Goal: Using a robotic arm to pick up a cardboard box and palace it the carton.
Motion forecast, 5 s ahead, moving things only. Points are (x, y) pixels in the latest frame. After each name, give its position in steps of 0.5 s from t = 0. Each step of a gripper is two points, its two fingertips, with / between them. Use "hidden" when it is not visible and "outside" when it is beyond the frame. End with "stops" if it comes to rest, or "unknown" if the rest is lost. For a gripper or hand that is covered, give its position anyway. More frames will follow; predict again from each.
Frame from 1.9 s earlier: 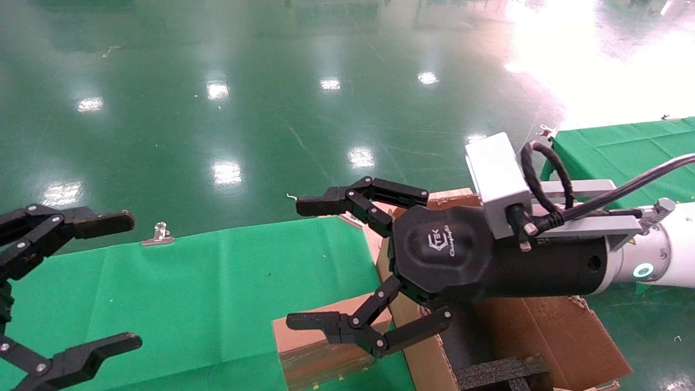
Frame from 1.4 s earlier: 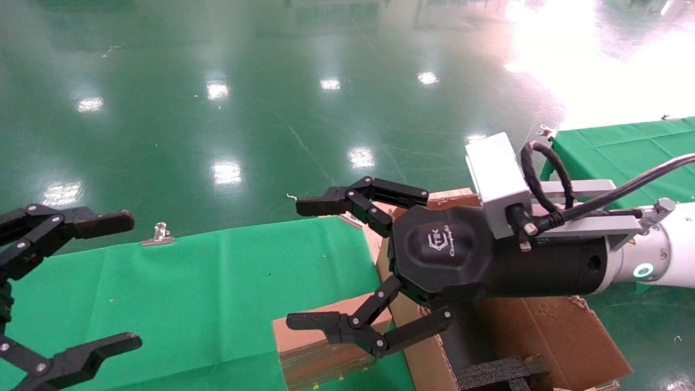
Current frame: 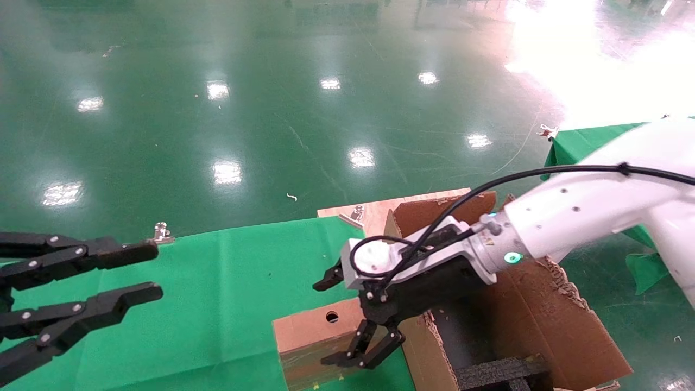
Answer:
small cardboard box: (330, 343) (330, 343) (330, 343) (331, 344) (337, 334) (363, 262) (389, 191) (465, 190) (513, 218) (520, 233) (532, 251)
robot's left gripper: (70, 320)/(68, 271) (75, 300)/(74, 287) (74, 302)/(73, 285) (69, 322)/(67, 270) (53, 351)/(51, 252) (43, 363)/(43, 247) stops
robot's right gripper: (330, 353)/(323, 295) (354, 352)/(338, 302) (360, 353)/(341, 305) (355, 351)/(340, 311) (347, 340)/(340, 319) (355, 255)/(351, 240) (397, 163)/(396, 148) (487, 179)/(487, 166) (536, 229)/(538, 217) (536, 230)/(540, 219) (548, 237)/(556, 232)

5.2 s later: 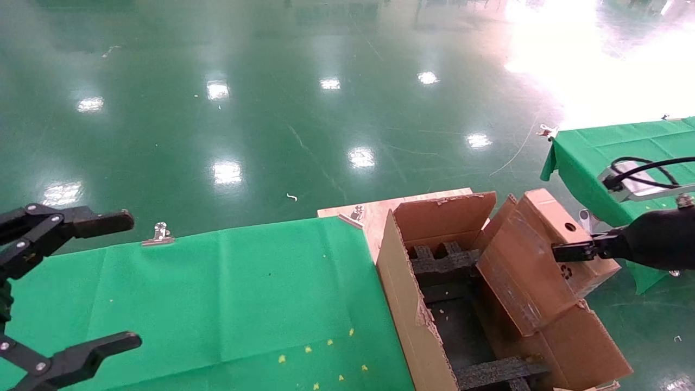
small cardboard box: (544, 261) (539, 255) (546, 256) (536, 263) (525, 270) (519, 281) (515, 295) (511, 308) (509, 315) (506, 321) (500, 322)
robot's right gripper: (552, 241)/(562, 237) (556, 241)/(566, 238) (557, 241)/(566, 239) (543, 250)/(552, 249) (531, 255)/(540, 253) (519, 260)/(527, 258) (514, 280)/(522, 278) (510, 303)/(517, 301) (507, 319)/(514, 318) (505, 320)/(515, 318) (498, 297)/(519, 293)

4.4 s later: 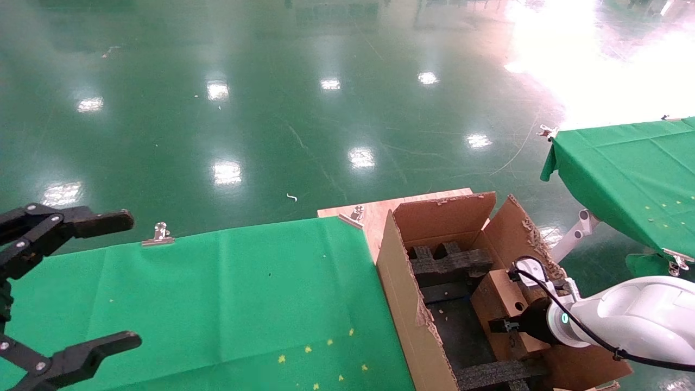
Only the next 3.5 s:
small cardboard box: (507, 320) (501, 322) (495, 323) stops
robot's right gripper: (506, 321)/(515, 319) (500, 305)/(518, 301) (469, 241)/(500, 236) (412, 154)/(448, 153) (397, 166)/(432, 163) (363, 207)/(395, 195) (325, 245)/(351, 216) (297, 280)/(313, 222)

